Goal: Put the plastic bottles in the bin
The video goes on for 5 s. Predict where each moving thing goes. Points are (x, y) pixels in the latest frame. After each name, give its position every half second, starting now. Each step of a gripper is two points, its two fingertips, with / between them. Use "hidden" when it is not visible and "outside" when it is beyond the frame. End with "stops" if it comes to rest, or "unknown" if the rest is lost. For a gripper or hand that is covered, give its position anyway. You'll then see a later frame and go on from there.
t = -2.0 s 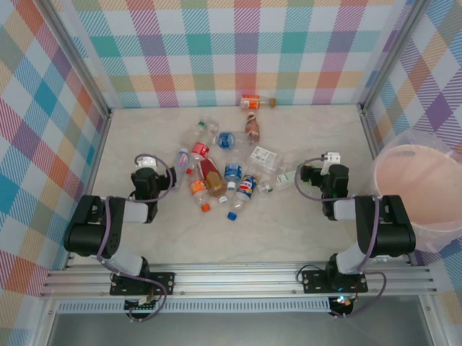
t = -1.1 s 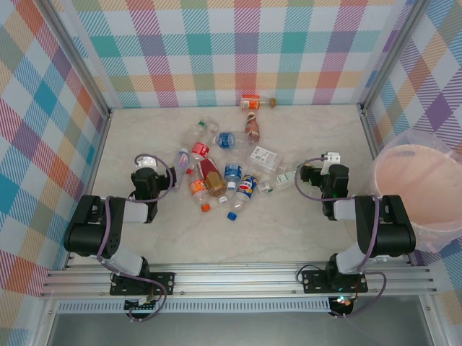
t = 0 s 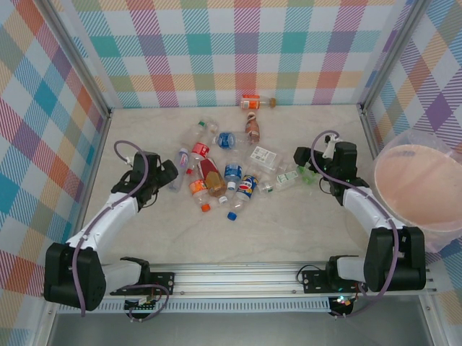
clear bottle with purple label: (179, 169) (179, 169) (177, 166) (174, 158) (196, 147) (243, 150) (281, 145) (324, 125) (359, 111) hidden hidden
robot's left gripper: (146, 182)/(168, 169) (157, 183)/(179, 178) (163, 184)/(180, 182) (161, 182)/(173, 180) (191, 164)/(200, 163) (243, 174)/(249, 174) (253, 173)/(259, 174) (239, 168)/(257, 168) (217, 162)/(240, 160) (215, 164)/(239, 162) (215, 165)/(239, 163)
robot's right gripper: (298, 151)/(318, 157) (296, 150)/(316, 157) (296, 150)/(316, 157) (293, 147)/(312, 153) (274, 148)/(287, 155) (253, 142)/(262, 145) (257, 140)/(263, 142) (292, 119)/(304, 122) (379, 93)/(400, 96) (415, 128)/(435, 134) (402, 146)/(419, 153)

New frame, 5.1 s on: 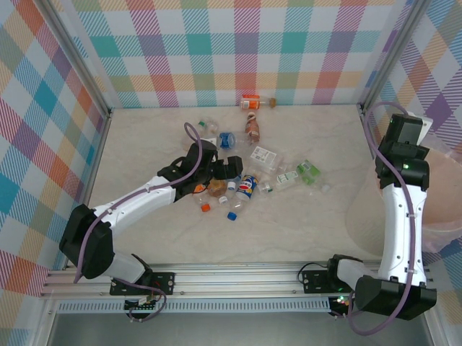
clear bottle with green label: (310, 174) (310, 174) (310, 174) (310, 174) (310, 174) (310, 174) (309, 173) (309, 170) (312, 164) (321, 143) (346, 129)
clear bottle with white label and green neck band: (280, 181) (280, 181) (280, 181) (280, 181) (280, 181) (280, 181) (280, 182) (281, 188) stops
pink bin with plastic liner: (410, 193) (406, 188) (401, 184) stops
robot's left gripper: (214, 165)/(238, 163) (212, 165)/(236, 163) (209, 166)/(233, 163) (192, 172)/(217, 165) (175, 179)/(199, 167) (173, 182)/(196, 170) (172, 185)/(195, 172) stops
robot's right gripper: (400, 145)/(417, 151) (387, 133)/(403, 139) (378, 129)/(405, 140) (360, 122)/(390, 135) (295, 132)/(320, 134) (300, 162)/(323, 161) (299, 166)/(322, 164) (296, 166)/(316, 166) (304, 155)/(317, 156) (315, 125)/(328, 127) (344, 103)/(359, 105)

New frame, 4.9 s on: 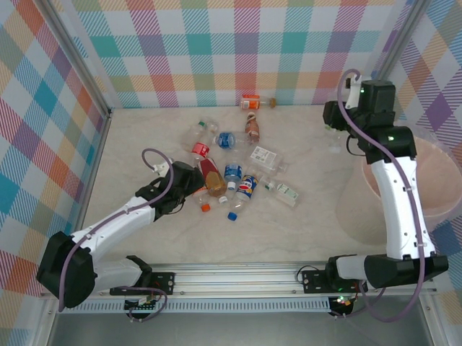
clear bottle with green label: (334, 127) (397, 137) (402, 175) hidden hidden hidden hidden hidden hidden hidden hidden
bottle with orange label and orange cap: (199, 190) (199, 190) (199, 190) (199, 190) (199, 190) (199, 190) (199, 190) (198, 190) (197, 191) (194, 192) (216, 178)
robot's left gripper: (173, 189)/(195, 176) (178, 182)/(200, 169) (180, 176)/(203, 164) (179, 179)/(202, 166) (180, 183)/(202, 170) (181, 194)/(203, 182) (185, 202)/(206, 192) (188, 200)/(209, 195) (189, 198)/(208, 194) (189, 198)/(202, 196) (209, 182)/(220, 180)
robot's right gripper: (331, 108)/(346, 109) (400, 114)/(416, 120) (407, 158)/(422, 166) (400, 164)/(423, 177) (395, 153)/(422, 170) (373, 132)/(398, 150) (310, 127)/(331, 131) (284, 134)/(306, 136) (280, 142)/(302, 143) (276, 140)/(298, 141) (266, 137)/(284, 141)

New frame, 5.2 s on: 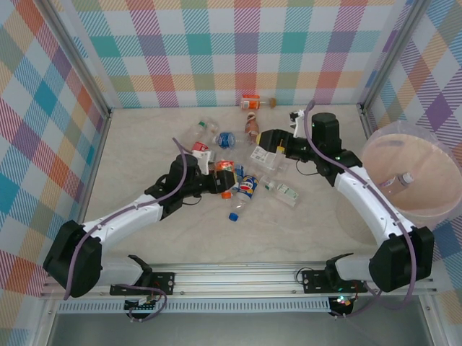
bottle with orange label and orange cap: (224, 172) (237, 169) (249, 166) (272, 152) (301, 130) (343, 116) (395, 138) hidden hidden hidden hidden
robot's left gripper: (227, 178)/(236, 177) (249, 171)/(256, 174) (256, 171)/(262, 173) (253, 169)/(266, 172) (221, 159)/(242, 160) (195, 168)/(219, 161) (190, 174)/(214, 164) (193, 177)/(217, 167) (194, 177)/(217, 168) (187, 182)/(210, 170) (175, 189)/(197, 175)
robot's right gripper: (257, 139)/(273, 144) (242, 147)/(254, 152) (243, 148)/(251, 152) (251, 145)/(261, 148) (284, 121)/(299, 123) (334, 90)/(354, 91) (408, 110)/(431, 117) (432, 154)/(455, 163) (442, 164)/outside (367, 127)/(403, 135) (282, 134)/(306, 128)

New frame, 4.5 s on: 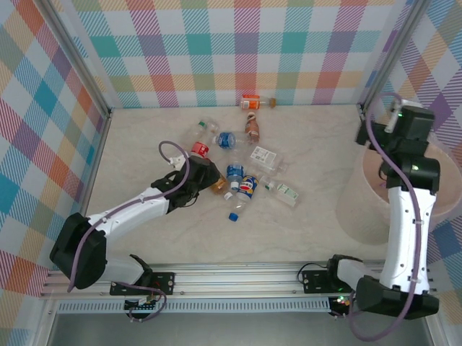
square clear bottle with white label: (266, 159) (266, 159) (266, 159) (266, 159) (265, 159) (266, 157) (271, 154) (272, 153) (292, 141) (318, 127) (351, 117)
robot's left gripper: (187, 182)/(210, 170) (175, 189)/(197, 175) (172, 197)/(192, 181) (169, 200)/(189, 183) (169, 200)/(189, 183) (169, 200)/(188, 183) (169, 201)/(189, 184) (169, 202)/(189, 185) (170, 202)/(190, 186) (175, 200)/(195, 185) (182, 196)/(202, 181)
robot's right gripper: (370, 127)/(405, 136) (283, 134)/(307, 128) (265, 156)/(282, 144) (265, 165)/(277, 149) (261, 164)/(274, 150) (258, 163)/(271, 149) (265, 159)/(282, 148) (262, 165)/(277, 154) (269, 152)/(282, 142) (282, 129)/(301, 121) (339, 119)/(364, 119)

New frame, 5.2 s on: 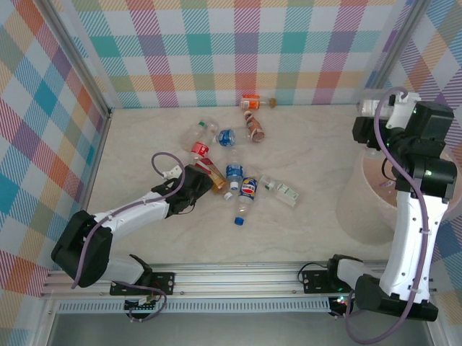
square clear bottle with white label: (375, 120) (396, 141) hidden hidden hidden hidden hidden hidden hidden hidden hidden
clear bottle with white label and green neck band: (280, 191) (280, 191) (280, 191) (280, 191) (280, 191) (280, 191) (280, 191) (280, 191) (280, 191) (291, 175) (309, 149)
robot's right gripper: (362, 121)/(390, 124) (392, 145)/(421, 152) (401, 169)/(431, 182) (396, 154)/(429, 172) (359, 131)/(385, 142) (293, 136)/(316, 135) (278, 180)/(300, 170) (277, 200)/(292, 185) (277, 200)/(288, 188) (280, 188)/(290, 179) (290, 159)/(303, 152)

